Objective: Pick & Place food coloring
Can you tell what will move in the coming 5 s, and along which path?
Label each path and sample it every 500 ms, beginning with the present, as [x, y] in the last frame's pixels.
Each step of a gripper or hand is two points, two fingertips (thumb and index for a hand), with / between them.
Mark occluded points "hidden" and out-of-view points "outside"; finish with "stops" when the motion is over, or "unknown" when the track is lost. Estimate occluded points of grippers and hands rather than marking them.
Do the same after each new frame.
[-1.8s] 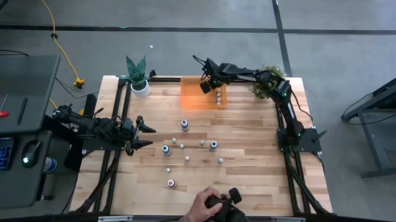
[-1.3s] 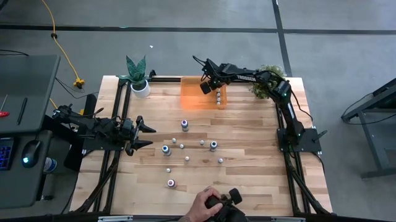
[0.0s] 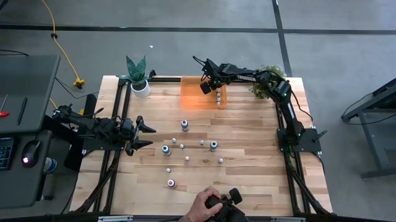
human hand: [222, 205]/[220, 197] [225, 208]/[223, 200] [228, 212]/[226, 203] [227, 217]/[231, 211] outside outside outside outside outside outside outside
robot's right gripper: [213, 86]/[215, 85] [212, 86]/[216, 84] [213, 84]/[217, 82] [209, 79]/[213, 75] [200, 90]/[202, 85] [199, 113]/[199, 106] [188, 136]/[187, 129] [177, 151]/[177, 145] [175, 163]/[173, 156] [171, 168]/[168, 162] [169, 171]/[167, 165]

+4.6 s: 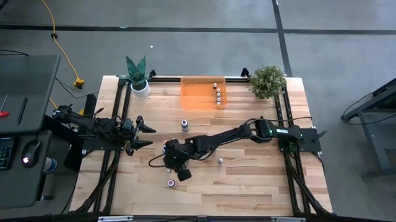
robot's right gripper: [170, 169]/[168, 163] [169, 172]/[167, 166] [168, 172]/[166, 166] [169, 173]/[167, 167] [169, 173]/[167, 167] [169, 172]/[168, 169] [168, 169]/[168, 168] [169, 162]/[168, 160] [183, 155]/[184, 153] [185, 158]/[188, 153] [186, 160]/[187, 151]

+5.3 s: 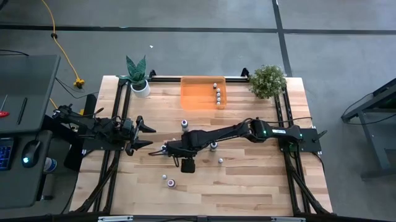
robot's right gripper: [186, 160]/[187, 151] [187, 162]/[187, 154] [188, 161]/[188, 156] [187, 160]/[187, 157] [186, 160]/[186, 157] [186, 159]/[186, 158] [188, 150]/[189, 149] [191, 120]/[192, 119] [203, 87]/[204, 85] [217, 80]/[218, 79] [212, 89]/[213, 88]

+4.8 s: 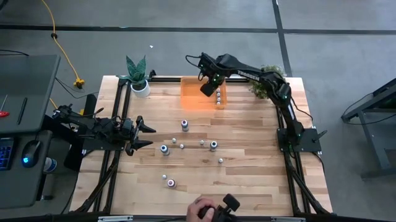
human hand: [212, 210]/[217, 206] [213, 208]/[217, 204] [213, 207]/[217, 203] [212, 207]/[217, 204] [212, 206]/[216, 204] [212, 206]/[215, 203] [212, 205]/[215, 202] [212, 205]/[215, 202] [212, 204]/[215, 201] [210, 221]/[217, 215] outside
robot's right gripper: [213, 87]/[214, 85] [212, 90]/[214, 89] [211, 91]/[212, 90] [212, 93]/[213, 92] [213, 95]/[214, 94] [213, 96]/[214, 94] [213, 96]/[214, 95] [213, 96]/[216, 93] [209, 89]/[212, 86] [207, 89]/[209, 84] [228, 106]/[229, 101]

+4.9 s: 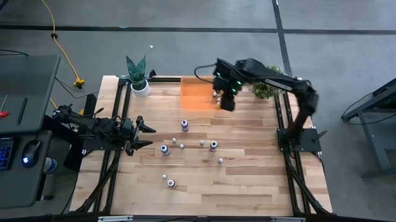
robot's right gripper: [223, 101]/[223, 96] [244, 126]/[245, 121] [245, 146]/[245, 140] [233, 156]/[232, 151] [225, 165]/[224, 155] [222, 165]/[222, 156] [221, 164]/[222, 156] [220, 163]/[221, 156] [220, 163]/[221, 157] stops

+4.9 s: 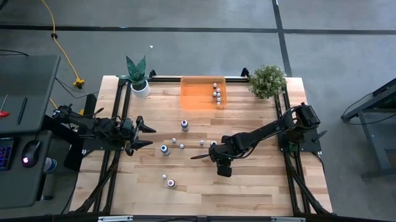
small white cap: hidden hidden hidden [195, 147] hidden [195, 78] hidden hidden hidden hidden hidden
human hand: outside outside outside outside outside outside outside [204, 221]/[210, 219] [209, 218]/[214, 215] [211, 215]/[216, 213] [212, 214]/[217, 212]
robot's right gripper: [220, 162]/[221, 159] [220, 163]/[220, 161] [216, 162]/[216, 160] [198, 146]/[198, 144] [191, 102]/[191, 99] [197, 80]/[198, 78] [202, 86]/[203, 85] [206, 98]/[208, 97] [212, 100]/[214, 98] stops

